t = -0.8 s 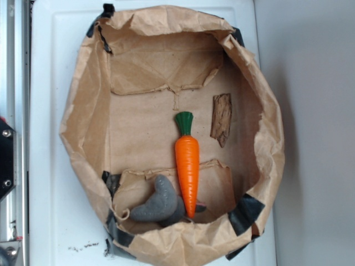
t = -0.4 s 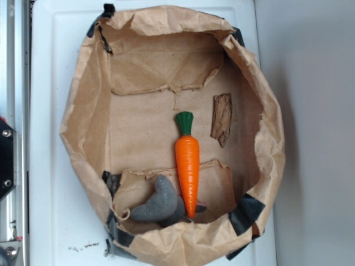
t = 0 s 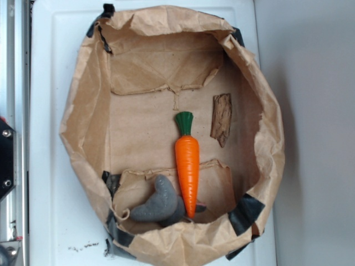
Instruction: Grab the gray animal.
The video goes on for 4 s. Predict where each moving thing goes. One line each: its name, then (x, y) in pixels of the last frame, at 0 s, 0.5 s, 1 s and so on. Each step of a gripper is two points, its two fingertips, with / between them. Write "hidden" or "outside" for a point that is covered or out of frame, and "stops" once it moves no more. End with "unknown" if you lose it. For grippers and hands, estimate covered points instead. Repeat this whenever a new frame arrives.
gray plush animal: (162, 204) (162, 204) (162, 204) (162, 204) (162, 204) (162, 204) (162, 204) hidden (187, 180)
orange toy carrot: (187, 162) (187, 162) (187, 162) (187, 162) (187, 162) (187, 162) (190, 162) (200, 155) (207, 149)
black robot gripper: outside outside (149, 208)/(139, 163) (155, 204)/(146, 161) (159, 212)/(151, 170) (161, 217)/(154, 179) (164, 217)/(158, 188) (177, 201)/(172, 179) (187, 185)/(183, 163)

